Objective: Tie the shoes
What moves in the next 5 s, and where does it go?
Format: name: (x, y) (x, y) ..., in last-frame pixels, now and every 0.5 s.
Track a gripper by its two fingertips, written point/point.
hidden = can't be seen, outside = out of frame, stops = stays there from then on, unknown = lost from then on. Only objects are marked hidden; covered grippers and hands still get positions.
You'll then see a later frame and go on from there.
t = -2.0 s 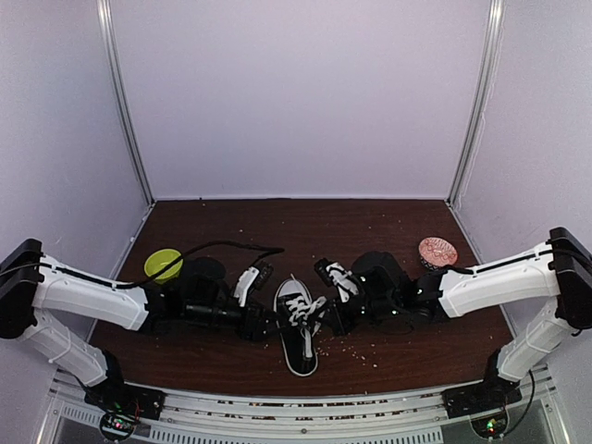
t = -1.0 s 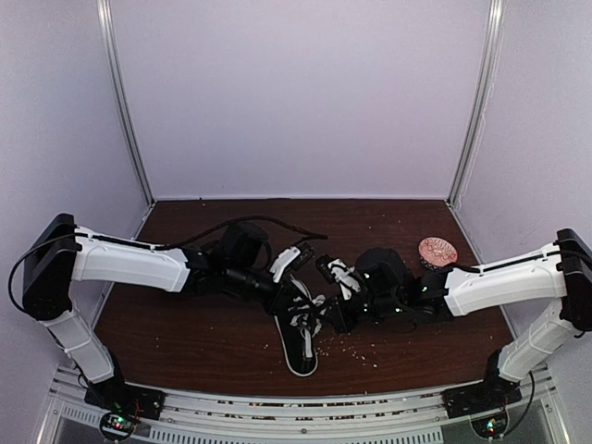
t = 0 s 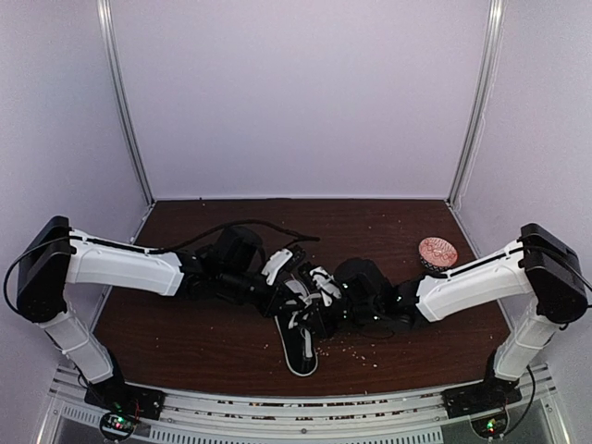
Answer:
white shoelace: (300, 311) (297, 310) (295, 309) (294, 309) (298, 311) (298, 311) (299, 311) (299, 311) (296, 310) (290, 308) (288, 310)
left gripper: (302, 310)/(304, 304) (289, 311)/(291, 306) (276, 312)/(278, 307) (291, 318)/(294, 302) (298, 317)/(299, 305) (300, 315)/(301, 306) (302, 312)/(302, 306) (301, 310)/(301, 304) (289, 308)/(290, 303) (269, 309)/(270, 304) (262, 308)/(264, 303)
right gripper: (296, 322)/(298, 315) (293, 318)/(295, 312) (290, 314)/(292, 308) (290, 313)/(292, 307) (293, 312)/(295, 304) (295, 308)/(296, 301) (296, 306)/(297, 299) (297, 303)/(298, 296) (299, 304)/(300, 297) (307, 304)/(308, 299) (310, 299)/(311, 294)

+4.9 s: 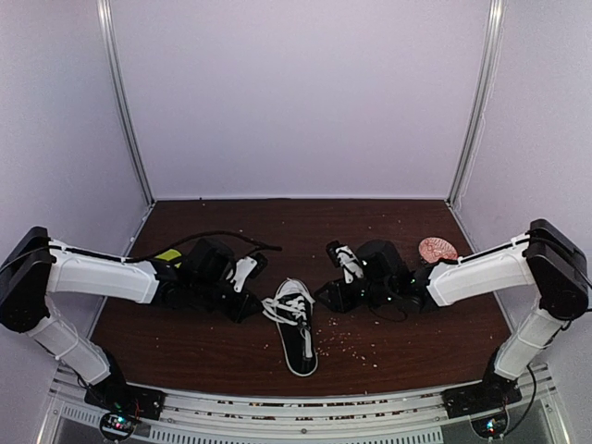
white shoelace: (288, 310) (288, 310) (290, 308) (293, 316) (284, 326) (283, 327) (286, 325) (287, 325) (290, 326) (293, 327) (296, 326)
left gripper: (262, 309)/(264, 304) (264, 305)/(265, 301) (245, 304)/(246, 299) (234, 311)/(235, 306) (251, 292)/(252, 288) (264, 279)/(265, 274) (270, 277)/(271, 272) (271, 283)/(275, 275) (282, 327)/(288, 314) (287, 345)/(293, 333) (283, 343)/(286, 338)
right gripper: (314, 298)/(314, 293) (300, 301)/(301, 295) (326, 306)/(327, 301) (342, 328)/(345, 322) (285, 353)/(288, 347) (279, 322)/(277, 313) (283, 298)/(279, 288) (277, 293)/(276, 285) (283, 290)/(283, 284) (295, 286)/(296, 281) (343, 294)/(344, 289)

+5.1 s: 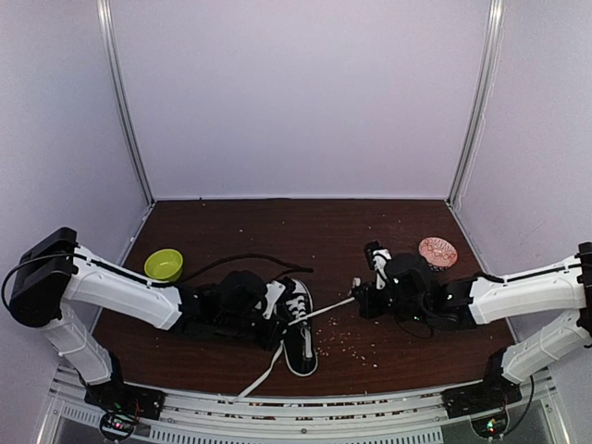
left gripper: (282, 343)/(285, 339) (281, 344)/(284, 339) (283, 336)/(286, 330) (291, 329)/(298, 320) (297, 321)/(306, 311) (298, 317)/(306, 308) (297, 316)/(305, 307) (291, 312)/(299, 301) (273, 301)/(284, 288) (262, 302)/(269, 291) (262, 303)/(269, 294)
right gripper: (352, 296)/(352, 290) (370, 313)/(371, 308) (319, 266)/(320, 261) (322, 306)/(319, 299) (312, 336)/(308, 328) (293, 336)/(291, 327) (290, 325)/(291, 318) (293, 318)/(295, 312) stops

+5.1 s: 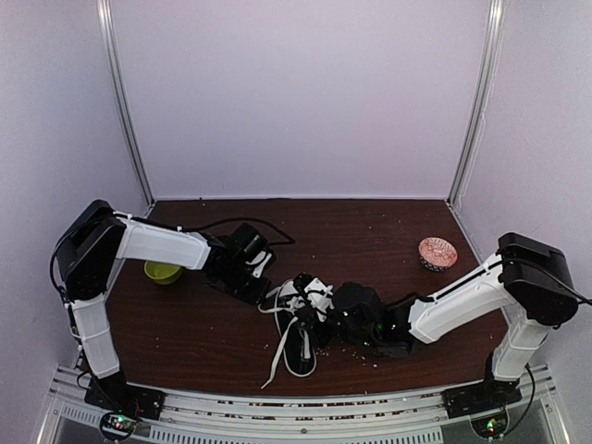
black canvas sneaker: (296, 327) (297, 327) (289, 332) (280, 337) (279, 335) stops
white shoelace: (286, 321) (286, 319) (280, 323) (275, 327) (275, 333) stops
left gripper: (263, 303)/(269, 294) (258, 285)/(261, 279) (262, 309)/(265, 302) (265, 332)/(269, 326) (279, 367)/(283, 358) (256, 326)/(266, 314) (267, 318)/(276, 306) (276, 314)/(283, 304) stops
right gripper: (293, 317)/(295, 312) (295, 315)/(297, 309) (286, 318)/(288, 312) (278, 322)/(279, 315) (274, 324)/(275, 317) (278, 323)/(279, 316) (278, 323)/(279, 316) (278, 323)/(279, 316) (278, 340)/(279, 329) (275, 359)/(274, 349) (276, 359)/(275, 349)

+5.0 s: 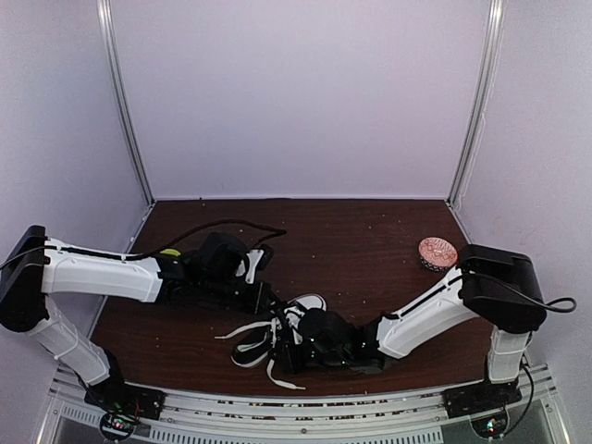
white shoelace: (272, 337) (279, 329) (280, 327) (280, 327) (279, 327) (278, 327) (282, 328) (284, 328) (283, 328) (278, 328) (278, 328)
left gripper: (276, 312)/(281, 303) (275, 312)/(281, 303) (278, 308)/(286, 299) (278, 308)/(286, 299) (270, 319)/(277, 309) (266, 318)/(274, 307) (264, 331)/(270, 322) (263, 339)/(270, 331) (263, 339)/(270, 330) (261, 321)/(268, 310) (267, 322)/(275, 310)
right gripper: (275, 360)/(274, 350) (293, 346)/(295, 340) (299, 336)/(301, 329) (292, 336)/(294, 329) (286, 342)/(287, 336) (276, 339)/(277, 332) (283, 339)/(285, 333) (292, 335)/(293, 329) (294, 334)/(296, 327) (289, 340)/(290, 333) (288, 339)/(289, 332)

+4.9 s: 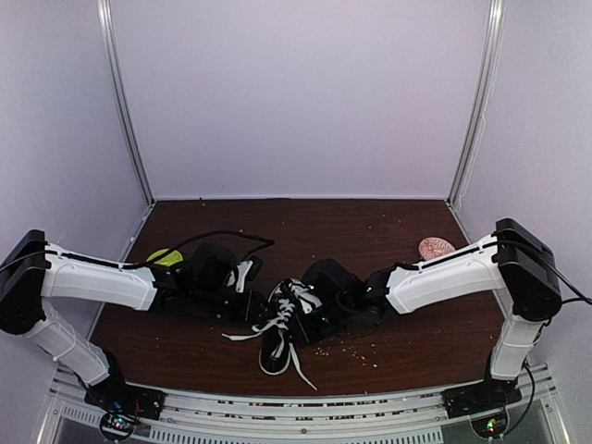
left gripper: (269, 319)/(277, 308) (263, 330)/(270, 317) (262, 330)/(266, 323) (262, 330)/(265, 324) (263, 328)/(267, 322) (265, 321)/(269, 315) (266, 313)/(271, 307) (265, 312)/(269, 306) (265, 328)/(270, 320) (263, 341)/(271, 329) (263, 347)/(271, 331)
right gripper: (288, 339)/(289, 332) (288, 339)/(289, 332) (290, 340)/(291, 333) (294, 350)/(295, 343) (292, 351)/(294, 344) (287, 340)/(289, 333) (287, 353)/(288, 345) (278, 344)/(280, 337) (292, 340)/(294, 333) (296, 335)/(298, 329) (297, 333)/(299, 327)

